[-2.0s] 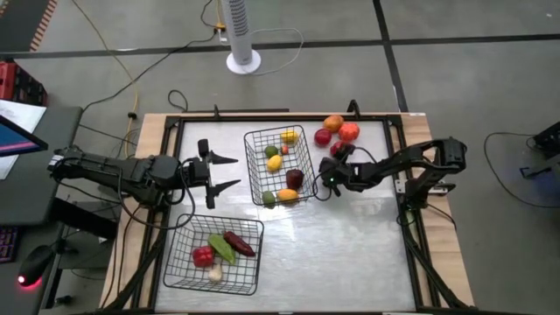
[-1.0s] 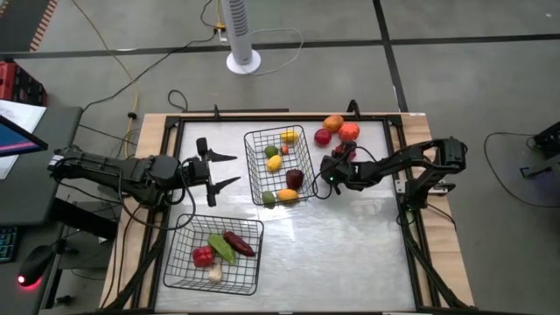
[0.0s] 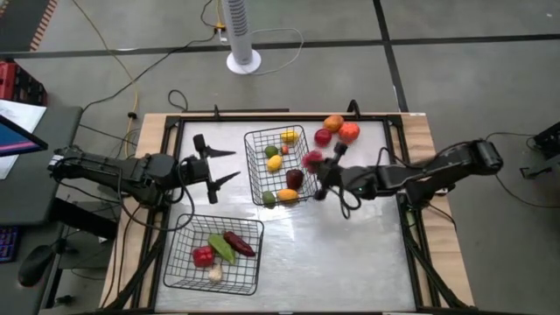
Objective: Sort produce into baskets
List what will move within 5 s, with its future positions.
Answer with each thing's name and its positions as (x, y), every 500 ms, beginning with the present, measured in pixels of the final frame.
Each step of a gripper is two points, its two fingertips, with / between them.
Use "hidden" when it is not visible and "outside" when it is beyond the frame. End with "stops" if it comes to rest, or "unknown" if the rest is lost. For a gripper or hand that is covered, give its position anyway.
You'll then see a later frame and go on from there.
red bell pepper: (313, 162) (287, 198) (273, 214) (259, 230) (249, 242) stops
robot's left gripper: (236, 153)/(240, 171) (224, 178)/(221, 198) (217, 174)/(216, 195) (217, 174)/(216, 195) (218, 175)/(217, 195) (218, 175)/(217, 195) (219, 172)/(218, 192) (219, 170)/(219, 190) (219, 168)/(220, 188) stops
robot's right gripper: (307, 160)/(308, 157) (286, 198)/(286, 195) (260, 230)/(259, 226) (246, 247)/(245, 242) (258, 218)/(257, 203) (297, 175)/(302, 164) (326, 150)/(332, 144) (324, 147)/(334, 137) (317, 139)/(331, 125) (309, 143)/(320, 129) (314, 144)/(323, 133)

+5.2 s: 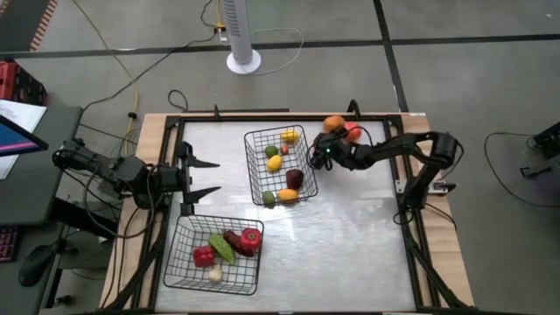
red apple: (322, 141) (320, 150) (305, 165) (297, 186) stops
small orange pumpkin: (350, 131) (350, 131) (350, 132) (350, 132) (350, 132) (350, 132) (350, 132) (346, 132) (339, 133) stops
dark purple apple: (294, 179) (294, 179) (294, 179) (290, 175) (282, 176) stops
robot's right gripper: (312, 146)/(322, 135) (317, 145)/(329, 133) (295, 181)/(299, 163) (289, 172)/(298, 150) (313, 149)/(328, 133) (334, 135)/(352, 125) (337, 136)/(354, 126) (337, 135)/(351, 129) (329, 140)/(337, 135) (325, 149)/(336, 139) (332, 145)/(347, 133)

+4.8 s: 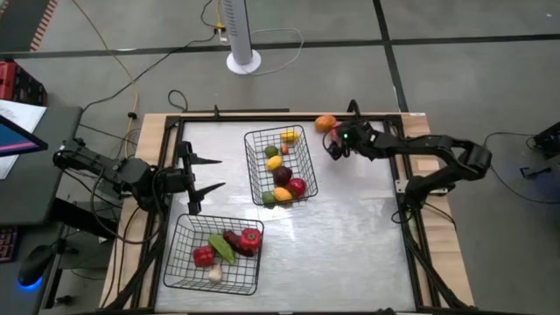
small orange pumpkin: (340, 132) (333, 134) (325, 137) (318, 139) (319, 141) (321, 141) (322, 139) (326, 138) (310, 160) (271, 208) (248, 241)
robot's left gripper: (222, 163)/(225, 182) (222, 158)/(227, 177) (223, 157)/(227, 175) (225, 165)/(227, 183) (227, 172)/(227, 191) stops
robot's right gripper: (330, 142)/(346, 130) (330, 148)/(344, 136) (323, 150)/(332, 135) (320, 151)/(326, 134) (314, 147)/(322, 130) (310, 142)/(318, 126) (316, 149)/(325, 135) (318, 150)/(326, 137) (310, 151)/(318, 135) (268, 225)/(265, 201) (245, 251)/(237, 227)

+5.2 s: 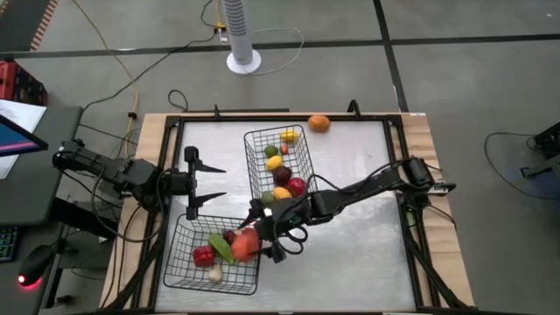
small orange pumpkin: (244, 248) (237, 266) (243, 267) stops
brown potato: (318, 123) (318, 123) (318, 123) hidden hidden (319, 129) (270, 212) (239, 225) (229, 232) (222, 236) (222, 236)
robot's right gripper: (247, 254)/(238, 227) (281, 183)/(287, 158) (321, 138)/(333, 123) (313, 130)/(323, 114) (315, 133)/(321, 121) (315, 132)/(323, 117) (271, 219)/(266, 197) (242, 238)/(236, 215) (267, 198)/(266, 173) (312, 143)/(322, 126) (304, 136)/(312, 122)

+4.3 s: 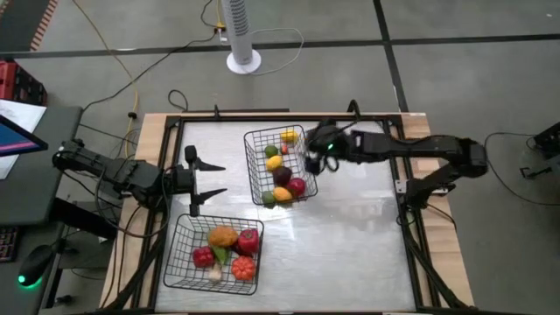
yellow lemon: (289, 136) (288, 136) (288, 136) (291, 136) (297, 137) (302, 137) (296, 150) (290, 162) (284, 175) (265, 179) (258, 179)
robot's left gripper: (225, 170)/(227, 188) (225, 169)/(227, 187) (225, 170)/(227, 188) (225, 171)/(227, 189) (225, 171)/(227, 189) (225, 172)/(227, 189) (225, 172)/(227, 189) (225, 171)/(227, 189) (226, 172)/(227, 190) (218, 164)/(221, 182) (207, 160)/(209, 177)
robot's right gripper: (296, 156)/(304, 135) (314, 135)/(323, 122) (294, 140)/(297, 126) (287, 143)/(288, 129) (288, 143)/(290, 130) (295, 144)/(298, 132) (303, 138)/(307, 128) (291, 144)/(295, 131) (279, 178)/(280, 161) (289, 174)/(291, 156) (316, 174)/(319, 158)

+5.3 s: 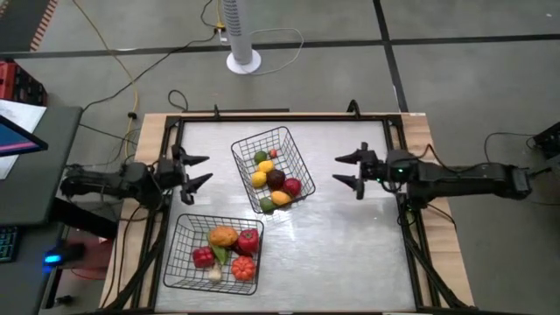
robot's left gripper: (209, 159)/(213, 174) (215, 160)/(218, 174) (215, 157)/(218, 171) (215, 158)/(218, 172) (219, 164)/(222, 177) (215, 156)/(221, 168) (203, 142)/(212, 151) stops
robot's right gripper: (332, 175)/(334, 158) (348, 168)/(353, 152) (353, 168)/(358, 153) (353, 169)/(358, 153) (350, 174)/(354, 159) stops

